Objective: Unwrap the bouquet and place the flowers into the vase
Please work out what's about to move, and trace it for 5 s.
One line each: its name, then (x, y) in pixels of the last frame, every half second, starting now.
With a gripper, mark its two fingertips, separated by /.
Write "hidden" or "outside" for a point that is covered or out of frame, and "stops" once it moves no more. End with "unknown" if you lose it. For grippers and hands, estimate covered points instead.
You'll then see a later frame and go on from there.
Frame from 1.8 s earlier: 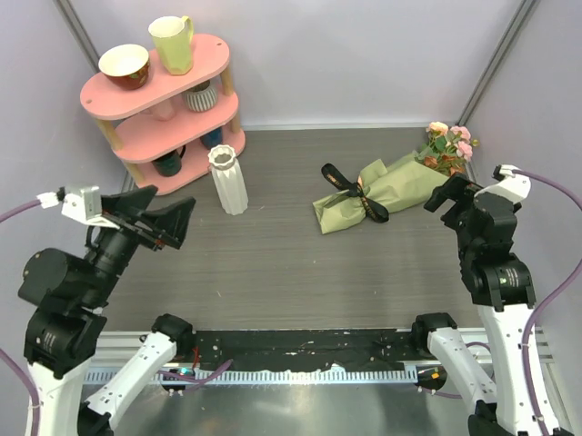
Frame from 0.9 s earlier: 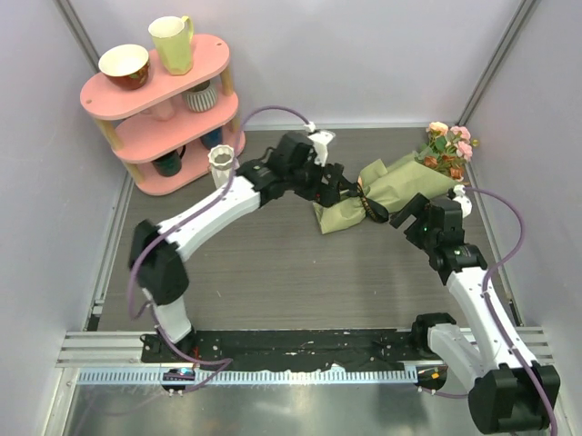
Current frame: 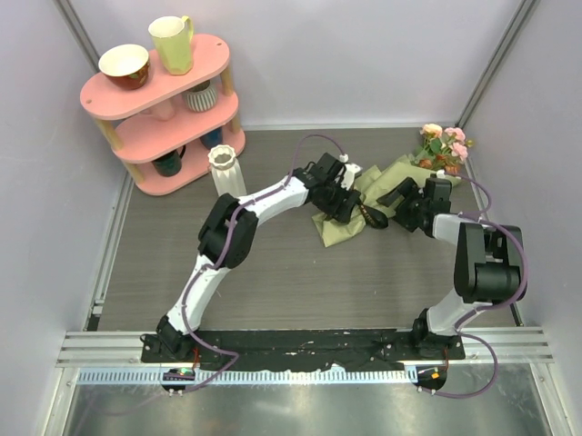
black ribbon with gold lettering: (360, 207) (357, 223) (350, 229) (335, 223) (342, 228) (342, 224) (348, 216) (350, 230) (347, 245) (347, 255) (350, 260)
green and orange wrapping paper: (382, 196) (370, 211) (366, 215) (366, 215) (365, 217) (354, 219) (353, 219) (356, 221) stops
rust-brown rose stem: (402, 187) (382, 194) (376, 195) (376, 195) (375, 197) (366, 200) stops
peach rose stem: (394, 173) (363, 183) (355, 185) (355, 185) (353, 187) (348, 190) stops
pink rose stem: (408, 175) (378, 181) (370, 183) (370, 183) (369, 184) (364, 187) stops
robot's left gripper: (334, 213)/(350, 223) (330, 242)/(352, 251) (317, 222)/(340, 234) (307, 244)/(329, 253) (315, 240)/(336, 247) (322, 242)/(331, 244) (322, 243)/(330, 245) (311, 242)/(333, 248) (310, 226)/(333, 233) (300, 230)/(323, 237) (278, 236)/(300, 245)
robot's right gripper: (379, 201)/(395, 218) (367, 208)/(388, 221) (365, 212)/(376, 216) (344, 236)/(353, 239) (344, 234)/(344, 234) (347, 218)/(348, 218) (378, 176)/(379, 176) (403, 216)/(404, 216) (364, 261)/(364, 261) (336, 224)/(355, 225) (319, 215)/(334, 208)

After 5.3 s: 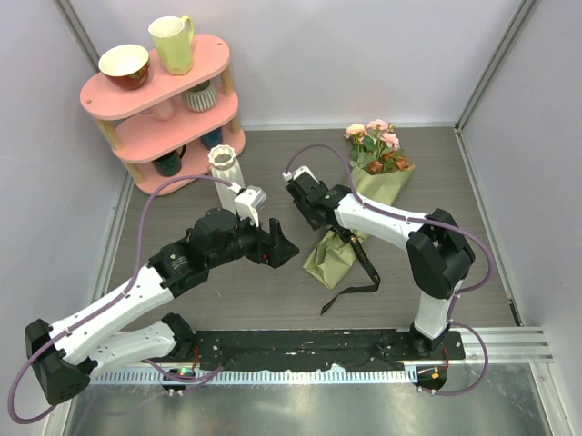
black ribbon with gold lettering: (350, 260) (350, 260) (347, 266) (339, 271) (335, 271) (335, 271) (335, 271) (335, 271) (329, 260) (323, 259) (316, 268)
robot's left gripper: (276, 239)/(298, 248) (274, 239)/(297, 249) (280, 241)/(304, 249) (285, 238)/(310, 243) (307, 248)/(323, 250) (314, 256)/(322, 257) (314, 264)/(321, 264) (311, 265)/(322, 266) (308, 265)/(323, 266) (292, 246)/(311, 251) (272, 238)/(294, 244)
robot's right gripper: (322, 218)/(334, 210) (329, 214)/(330, 213) (334, 219)/(335, 218) (318, 261)/(333, 257) (347, 232)/(352, 233) (340, 235)/(346, 236) (336, 235)/(343, 235) (327, 234)/(329, 234) (321, 204)/(322, 204) (288, 186)/(288, 186) (294, 218)/(304, 220)

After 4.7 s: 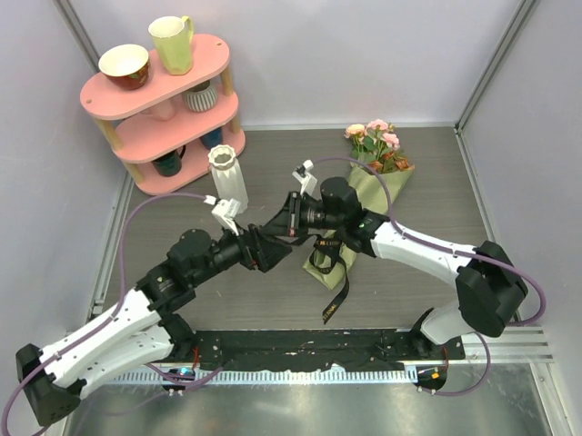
black ribbon with gold lettering: (320, 268) (312, 268) (304, 269) (300, 267) (300, 262) (301, 255) (309, 238) (322, 225) (337, 209) (356, 192) (412, 172)
green and orange wrapping paper: (357, 223) (357, 223) (357, 223) (355, 221) (351, 217) (348, 212) (352, 197) (356, 192) (348, 196) stops
robot's left gripper: (272, 239)/(291, 247) (303, 233)/(321, 236) (312, 244)/(329, 246) (312, 233)/(329, 234) (315, 236)/(330, 237) (306, 241)/(327, 243) (314, 228)/(328, 230) (317, 268)/(324, 268) (304, 259)/(321, 262) (295, 251)/(316, 256) (290, 240)/(313, 247)
robot's right gripper: (263, 228)/(264, 228) (349, 207)/(354, 209) (341, 230)/(345, 232) (336, 230)/(340, 232) (333, 231)/(335, 232) (340, 207)/(340, 207) (343, 190)/(344, 190) (342, 181)/(343, 181) (367, 162)/(367, 162) (388, 143)/(389, 143) (505, 81)/(505, 81)

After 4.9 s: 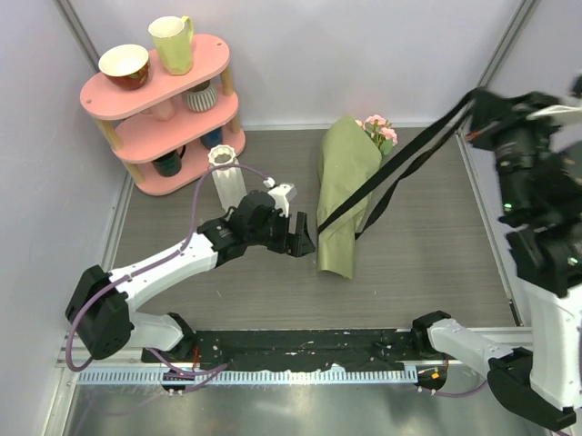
black ribbon with gold lettering: (396, 165) (502, 217) (475, 253) (452, 283) (445, 282) (438, 283) (436, 283) (436, 283) (442, 287) (449, 291) (450, 289)
green and orange wrapping paper: (348, 195) (348, 195) (348, 195) (348, 195) (348, 195) (348, 194) (350, 200) (352, 211) (357, 219) (361, 223) (364, 226)
robot's left gripper: (291, 241)/(314, 247) (284, 232)/(308, 238) (295, 222)/(318, 225) (299, 220)/(321, 222) (296, 207)/(308, 207) (302, 208)/(313, 208) (331, 202)/(341, 203) (335, 210)/(346, 211) (331, 197)/(352, 200) (311, 216)/(334, 220) (315, 227)/(336, 233)
robot's right gripper: (482, 88)/(482, 88) outside (496, 202)/(497, 203) (494, 257)/(498, 265) (415, 202)/(436, 212) (370, 216)/(372, 217) (343, 214)/(344, 215) (382, 218)/(389, 224) (397, 246)/(400, 249) (454, 287)/(454, 289) (461, 217)/(468, 227)

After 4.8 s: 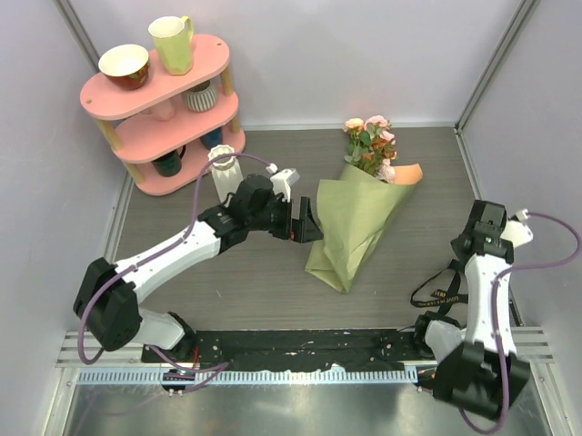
black ribbon with gold lettering: (450, 289) hidden hidden hidden hidden hidden (468, 286) stops
green and orange wrapping paper: (360, 223) (373, 233) (386, 243) (382, 244) (366, 238) (371, 243) (357, 258) stops
rust-brown rose stem: (356, 188) (356, 188) (356, 188) (356, 189) (356, 191) (359, 197) (359, 197) (359, 197) (359, 197) (361, 188) (360, 177)
robot's left gripper: (300, 230)/(323, 235) (367, 271)/(385, 281) (334, 249)/(357, 267) (293, 230)/(321, 245) (270, 219)/(300, 232) (284, 222)/(314, 237) (281, 218)/(311, 230) (279, 251)/(309, 255) (285, 256)/(313, 261) (286, 253)/(314, 260) (286, 250)/(314, 257)
robot's right gripper: (462, 250)/(466, 257) (456, 165)/(465, 174) (395, 223)/(399, 226) (346, 223)/(347, 224) (335, 184)/(343, 187) (339, 253)/(347, 256) (327, 289)/(343, 292) (350, 222)/(360, 226) (338, 210)/(347, 215) (343, 210)/(344, 211) (350, 192)/(352, 193)

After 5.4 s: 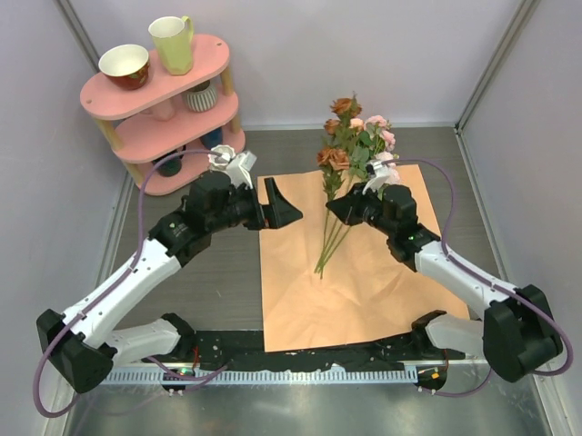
rust-brown rose stem: (336, 182) (302, 196) (281, 168) (240, 113) (192, 77) (199, 100) (208, 127) (208, 134) stops
robot's left gripper: (278, 215)/(302, 215) (290, 205)/(308, 204) (298, 190)/(299, 190) (222, 102)/(224, 102) (182, 78)/(184, 78) (207, 118)/(209, 118) (211, 142)/(217, 141) (186, 154)/(223, 148) (238, 213)/(259, 214) (267, 244)/(284, 246) (267, 243)/(283, 244)
robot's right gripper: (328, 204)/(329, 204) (302, 228)/(303, 227) (299, 224)/(312, 215) (331, 204)/(354, 201) (332, 207)/(354, 204) (332, 209)/(354, 206) (329, 222)/(350, 221) (338, 217)/(360, 219) (353, 214)/(363, 217) (338, 195)/(346, 198) (342, 200)/(345, 201)

